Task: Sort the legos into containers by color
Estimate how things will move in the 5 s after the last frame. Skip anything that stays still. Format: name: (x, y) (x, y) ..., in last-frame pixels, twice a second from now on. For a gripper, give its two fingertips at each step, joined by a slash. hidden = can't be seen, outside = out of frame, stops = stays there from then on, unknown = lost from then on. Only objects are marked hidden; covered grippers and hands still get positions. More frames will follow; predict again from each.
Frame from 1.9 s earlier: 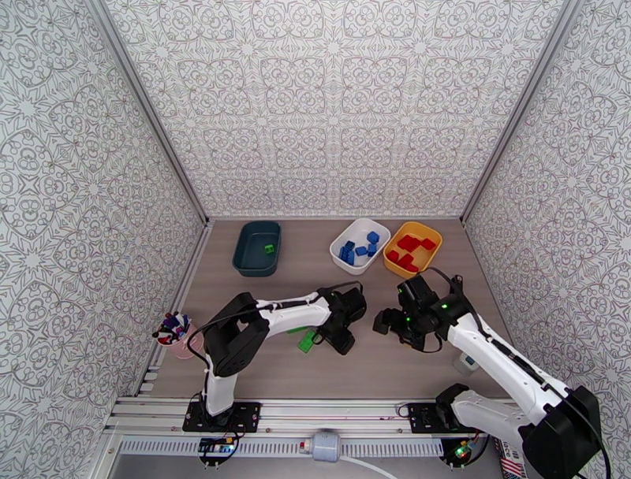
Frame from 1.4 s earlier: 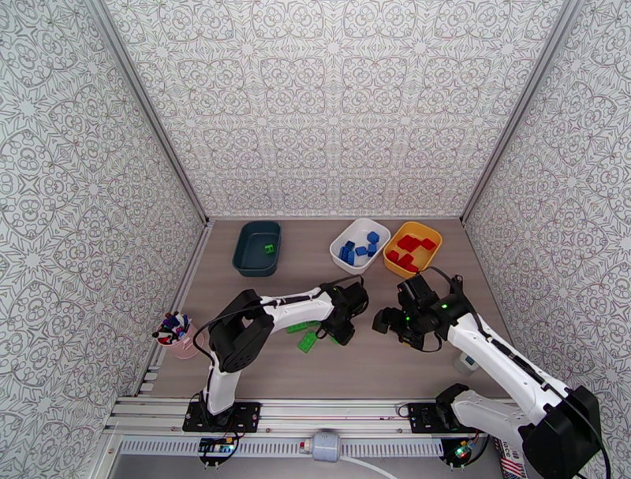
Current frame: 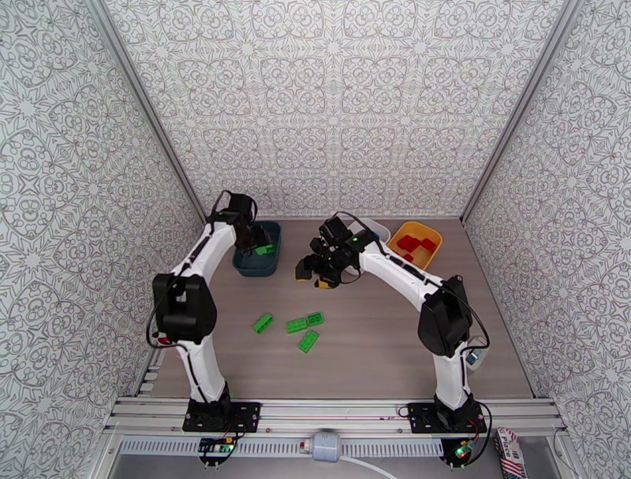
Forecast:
long green lego brick: (262, 323) (262, 323) (262, 323) (263, 323) (265, 322) (262, 305) (257, 279) (248, 262) hidden (252, 262) (252, 262)
left gripper: (254, 252)/(265, 245) (249, 259)/(270, 251) (248, 301)/(274, 295) (249, 325)/(275, 321) (254, 323)/(274, 319) (254, 306)/(269, 301) (249, 281)/(263, 272) (235, 260)/(258, 244) (266, 280)/(293, 277) (294, 309)/(317, 320) (302, 315)/(319, 326)
right gripper: (301, 279)/(323, 286) (315, 286)/(340, 293) (328, 306)/(354, 312) (337, 319)/(363, 324) (340, 320)/(366, 326) (326, 309)/(351, 315) (305, 294)/(330, 298) (301, 288)/(326, 290) (331, 307)/(359, 310) (353, 326)/(381, 332) (359, 332)/(387, 340)

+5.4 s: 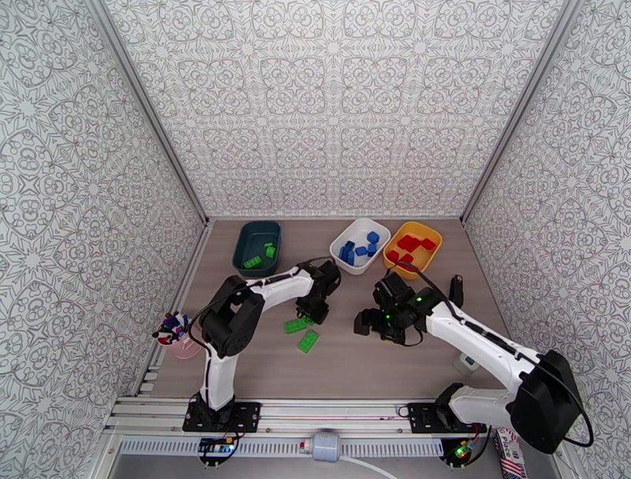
medium green lego brick: (311, 318) (298, 303) (274, 273) (267, 257) hidden (270, 258) (270, 258) (270, 258) (270, 258) hidden (270, 258)
long green lego brick: (295, 325) (295, 325) (295, 325) (295, 325) (295, 325) (295, 325) (293, 325) (292, 323) (293, 319) (278, 277) (258, 256)
left gripper: (306, 314)/(317, 321) (293, 299)/(304, 301) (262, 269)/(276, 263) (245, 258)/(269, 248) (264, 292)/(289, 295) (275, 317)/(299, 328) (280, 320)/(301, 331) (284, 318)/(300, 323) (284, 313)/(299, 316) (268, 277)/(281, 272) (246, 258)/(259, 247)
right gripper: (360, 332)/(388, 341) (338, 316)/(363, 324) (307, 297)/(331, 302) (309, 301)/(334, 304) (323, 315)/(350, 319) (337, 328)/(364, 332) (341, 330)/(368, 334) (340, 329)/(368, 333) (327, 318)/(355, 321) (305, 291)/(331, 295) (299, 275)/(324, 283)

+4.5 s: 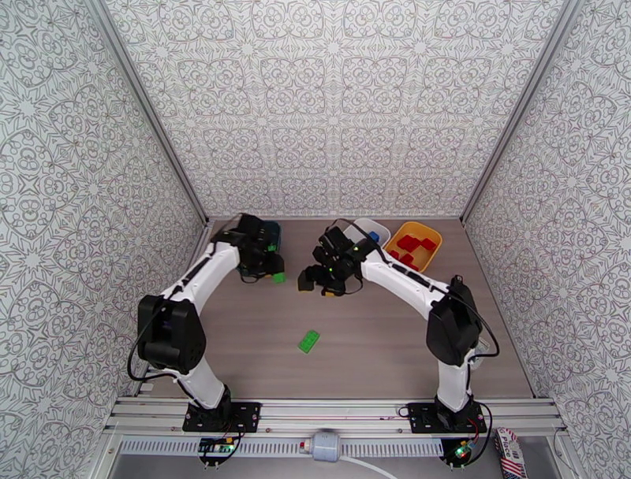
long green lego brick: (277, 274) (256, 255) (254, 257) stops
long green lego brick: (309, 341) (309, 341) (309, 341) (309, 341) (309, 341) (309, 341) (305, 334) (285, 301) (266, 267) (263, 260) (264, 260)
left gripper: (267, 275)/(280, 269) (245, 256)/(257, 245) (253, 253)/(274, 247) (273, 282)/(296, 286) (295, 330)/(317, 343) (299, 334)/(316, 344) (298, 331)/(311, 336) (277, 299)/(290, 299) (257, 267)/(269, 261) (243, 264)/(265, 253) (229, 265)/(259, 254)
right gripper: (304, 289)/(329, 294) (299, 274)/(323, 282) (314, 285)/(340, 292) (334, 307)/(360, 314) (355, 329)/(382, 336) (355, 329)/(383, 337) (351, 323)/(378, 331) (325, 293)/(350, 302) (299, 262)/(321, 272) (310, 262)/(331, 272) (341, 263)/(363, 273)

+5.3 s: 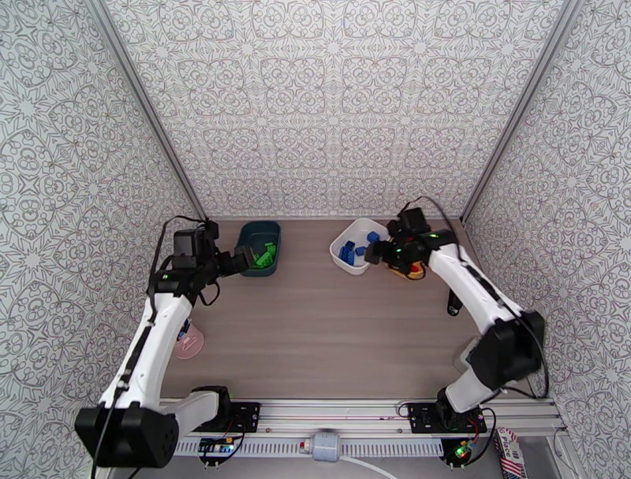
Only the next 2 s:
left gripper: (219, 264)/(248, 256) (200, 268)/(234, 260) (203, 291)/(243, 285) (209, 284)/(246, 278) (207, 278)/(245, 272)
right gripper: (370, 259)/(393, 269) (406, 268)/(434, 274) (408, 281)/(447, 281) stops

